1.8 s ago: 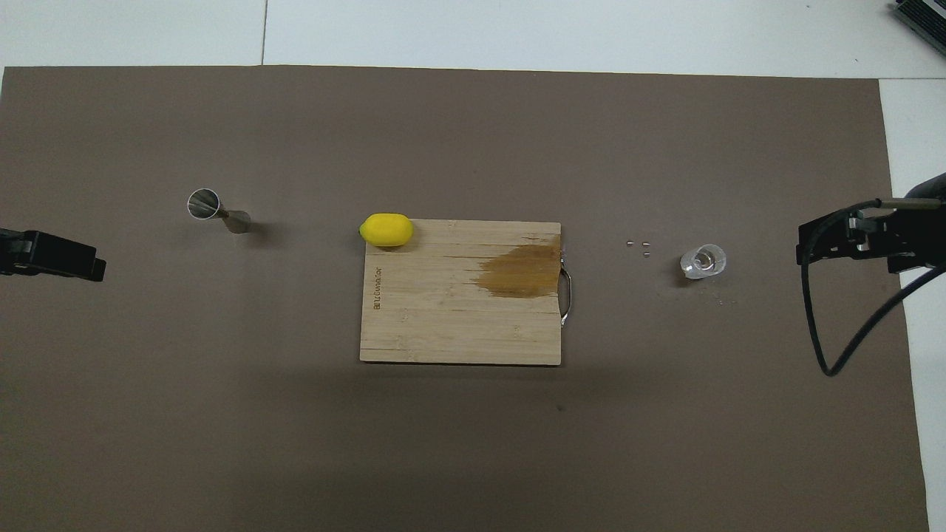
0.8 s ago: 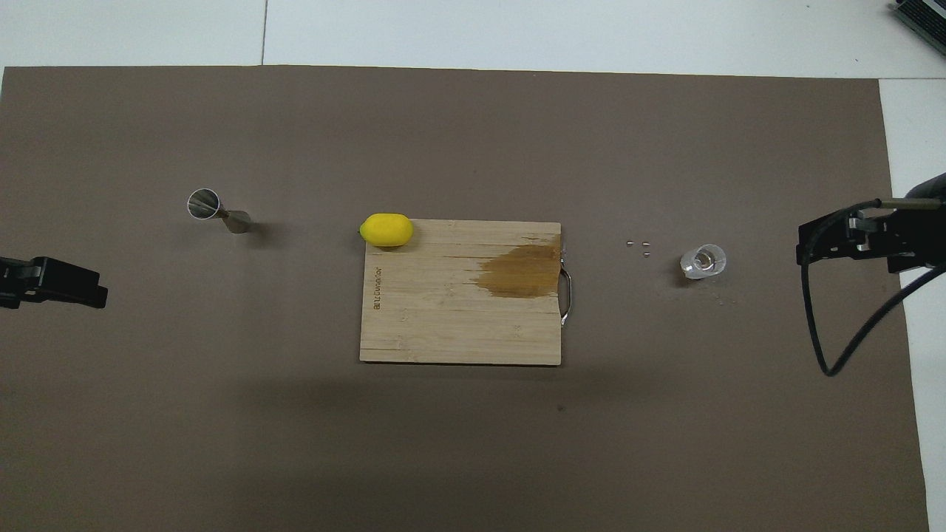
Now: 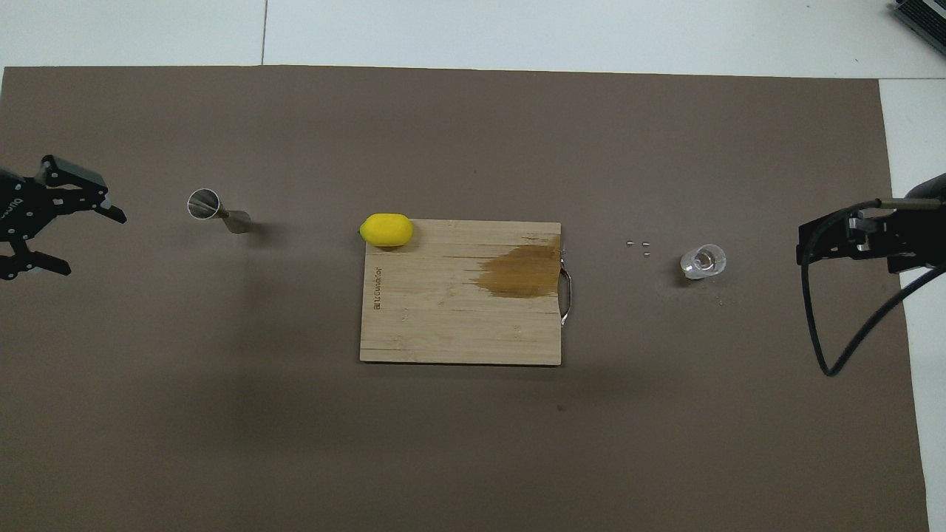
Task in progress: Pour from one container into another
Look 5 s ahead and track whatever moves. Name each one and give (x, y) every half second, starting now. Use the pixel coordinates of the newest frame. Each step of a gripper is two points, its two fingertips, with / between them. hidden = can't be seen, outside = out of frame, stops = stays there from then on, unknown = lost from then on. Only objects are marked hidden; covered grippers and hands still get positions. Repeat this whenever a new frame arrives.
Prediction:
robot's left gripper: (122, 220)/(69, 267) (94, 175)/(97, 241) (100, 196)/(132, 242) (130, 196)/(168, 229) (163, 193)/(203, 223) (182, 194)/(221, 223) (192, 193)/(226, 218) (185, 189)/(220, 211) (193, 183)/(228, 204) (190, 183)/(225, 203) (200, 184)/(224, 198)
robot's right gripper: (888, 263)/(802, 256) (888, 263)/(802, 256) (888, 263)/(802, 256) (888, 263)/(802, 256) (913, 267)/(822, 259) stops

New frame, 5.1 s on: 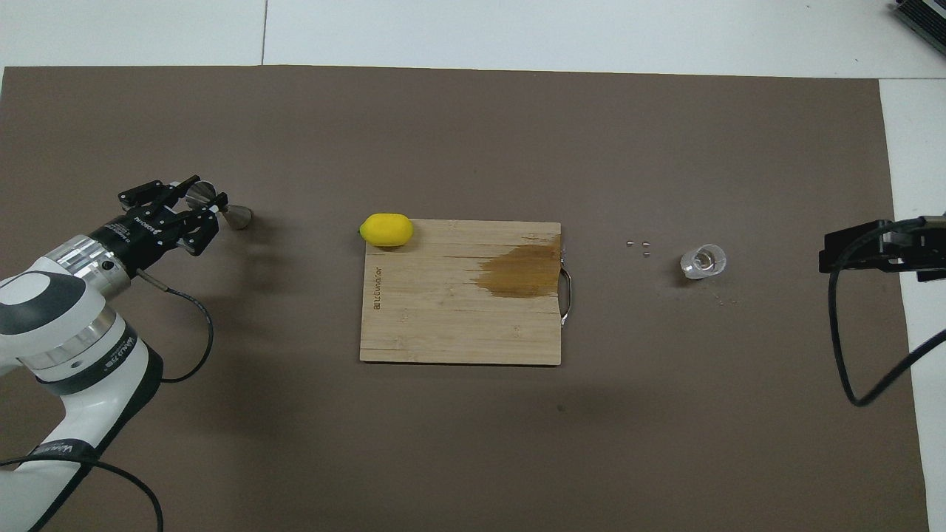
steel jigger: (217, 204) (260, 177) (354, 190) (443, 220) (506, 252) (517, 266) (517, 273) (517, 275) stops
robot's left gripper: (201, 180)/(225, 195) (244, 150)/(269, 173) (385, 179)/(405, 208) (472, 213)/(492, 242) (512, 230)/(531, 257) (520, 250)/(538, 276) (520, 255)/(538, 280) (519, 255)/(537, 281) (518, 255)/(536, 281) (509, 249)/(536, 288) (505, 243)/(540, 290)
robot's right gripper: (917, 271)/(825, 263) (917, 271)/(825, 263) (917, 271)/(825, 263) (917, 271)/(825, 263) (917, 271)/(825, 263) (917, 271)/(825, 263) (918, 271)/(826, 263) (919, 271)/(827, 263) (928, 271)/(838, 260) (901, 252)/(816, 243) (890, 239)/(807, 230)

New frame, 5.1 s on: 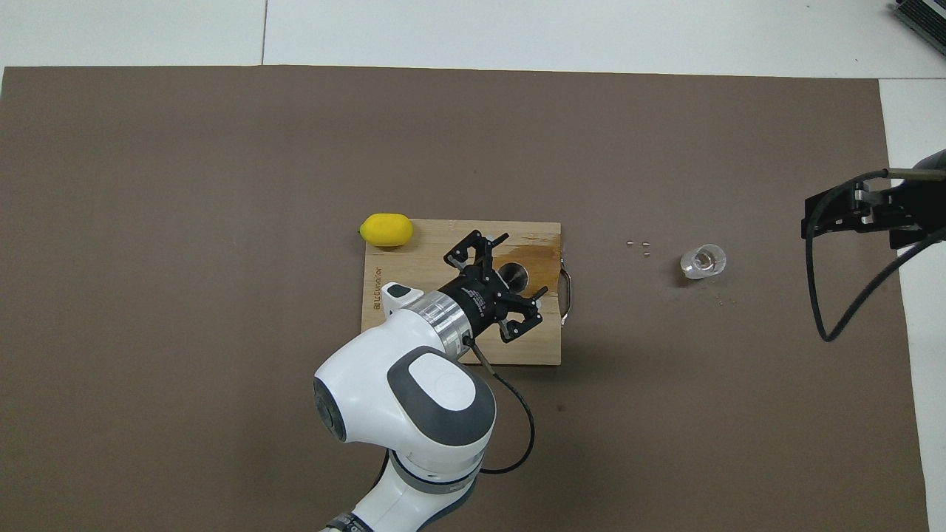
robot's left gripper: (506, 240)/(542, 288) (493, 195)/(529, 251) (390, 97)/(416, 168) (339, 99)/(343, 174) (284, 173)/(249, 231) (225, 216)/(163, 247) (133, 256)/(62, 254) (80, 259)/(1, 253) (99, 256)/(19, 253) (116, 259)/(35, 253) (111, 258)/(30, 254)
robot's right gripper: (890, 239)/(807, 230) (883, 240)/(799, 231) (859, 245)/(781, 229) (830, 289)/(783, 228) (797, 286)/(780, 220) (776, 282)/(769, 224) (734, 290)/(728, 239) (717, 290)/(714, 240) (704, 288)/(701, 238) (693, 288)/(690, 245) (691, 278)/(689, 251)

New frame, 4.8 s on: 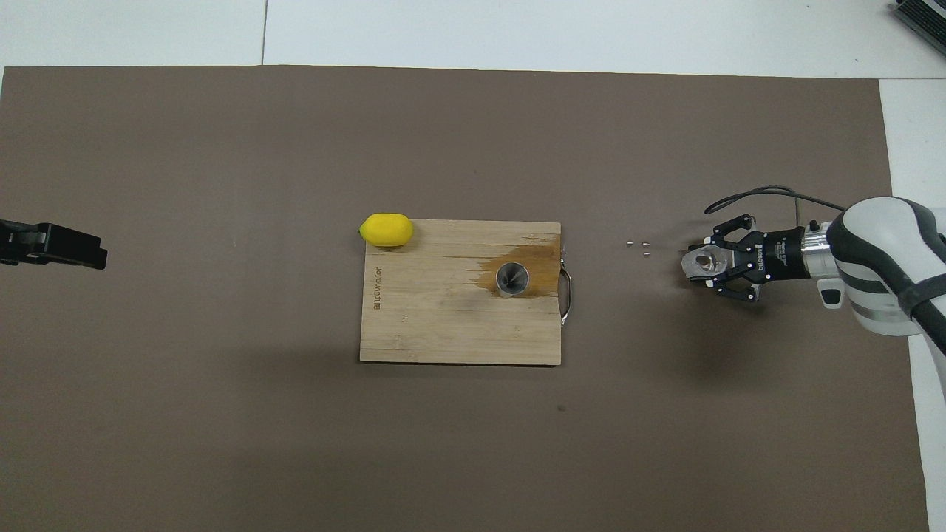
small clear glass: (704, 263) (705, 251) (676, 242) (618, 242) (577, 245) (557, 250) (535, 262) hidden hidden hidden hidden
robot's left gripper: (99, 259)/(18, 256) (129, 260)/(49, 258) (126, 263)/(46, 261) stops
robot's right gripper: (689, 280)/(688, 253) (694, 268)/(694, 241) (648, 256)/(648, 227) (600, 262)/(599, 231) (575, 263)/(574, 232) (558, 269)/(555, 238) (547, 275)/(541, 244) stops

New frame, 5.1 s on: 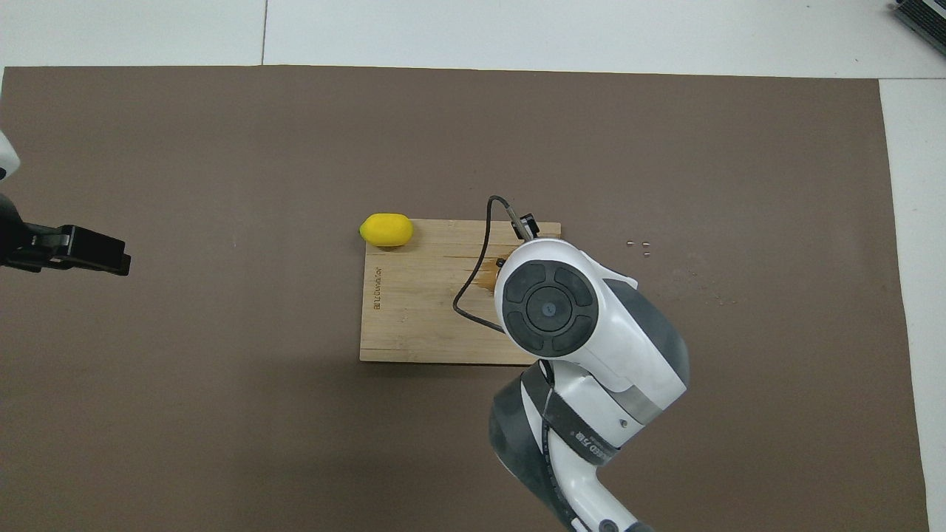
small clear glass: hidden hidden hidden (528, 267) (564, 250) (631, 233) (672, 241) (700, 247) (709, 250) stops
robot's right gripper: (551, 277)/(537, 248) (550, 277)/(537, 247) (546, 279)/(534, 249) (542, 282)/(531, 251) (563, 270)/(558, 238) (619, 254)/(620, 224) (657, 257)/(658, 229) (686, 269)/(685, 242) (698, 268)/(695, 242) (697, 273)/(692, 246) (735, 285)/(729, 236)

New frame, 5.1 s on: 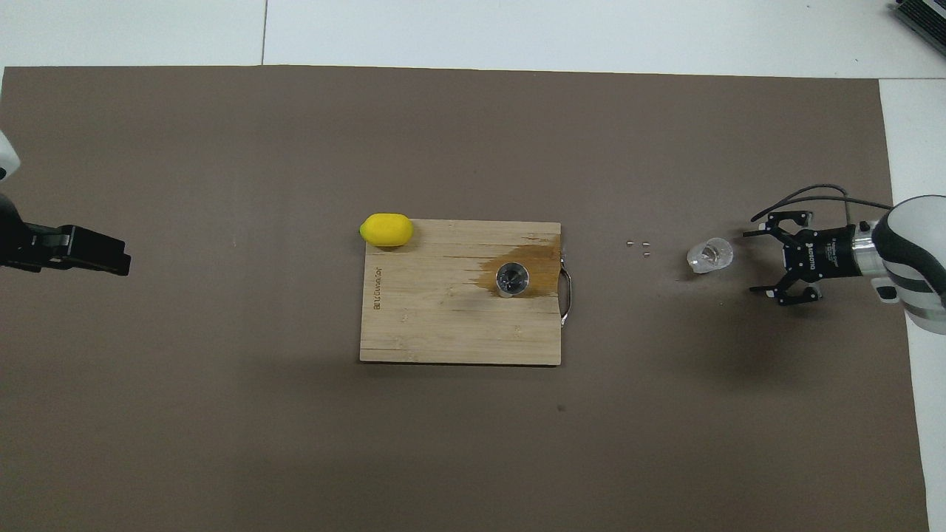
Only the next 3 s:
robot's right gripper: (745, 287)/(739, 238) (776, 274)/(751, 227) (743, 267)/(691, 241) (788, 257)/(724, 244) (863, 250)/(784, 238) (860, 250)/(781, 240) (852, 255)/(772, 247)

